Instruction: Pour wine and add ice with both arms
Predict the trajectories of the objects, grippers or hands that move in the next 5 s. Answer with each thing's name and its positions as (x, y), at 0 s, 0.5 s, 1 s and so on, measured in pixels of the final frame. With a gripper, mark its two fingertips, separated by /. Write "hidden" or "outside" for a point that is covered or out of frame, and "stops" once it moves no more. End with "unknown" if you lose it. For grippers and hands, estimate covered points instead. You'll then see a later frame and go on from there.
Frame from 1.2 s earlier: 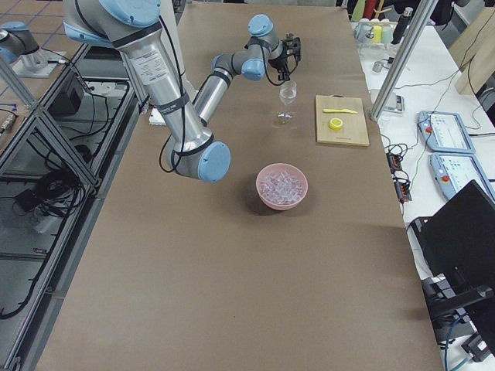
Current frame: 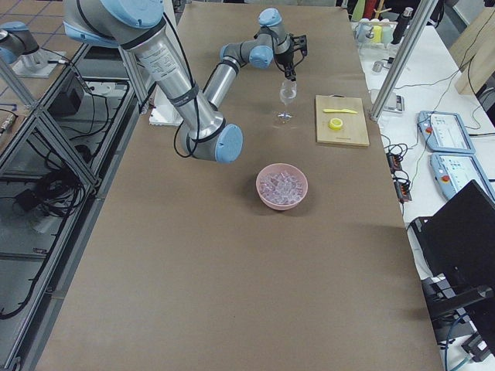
clear ice cube: (293, 80) (290, 82) (288, 82) (287, 83) (287, 90) (288, 94) hidden hidden hidden (288, 95) (288, 95)
robot's right gripper: (294, 78)/(294, 82) (292, 80)/(292, 84) (288, 79)/(288, 83) (288, 76)/(288, 82) (289, 74)/(289, 82) (294, 77)/(293, 92) (299, 112)/(302, 128) (296, 173)/(303, 190) (262, 245)/(266, 269) (256, 248)/(258, 275) (255, 245)/(258, 272)

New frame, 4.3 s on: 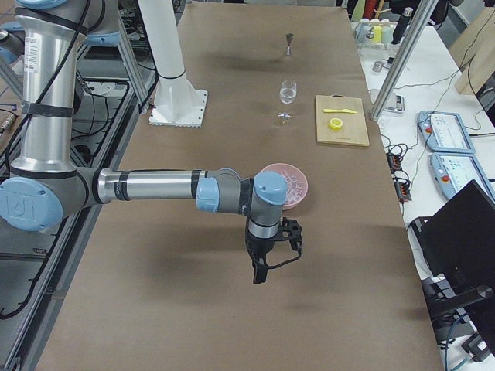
robot's right gripper: (254, 256)/(257, 281) (257, 245)/(259, 271) (255, 246)/(257, 273) (257, 245)/(259, 272) (257, 242)/(261, 268) (257, 242)/(260, 269) (257, 242)/(260, 268) (257, 241)/(261, 268) (259, 240)/(262, 267) (260, 239)/(263, 266) (261, 237)/(265, 263)

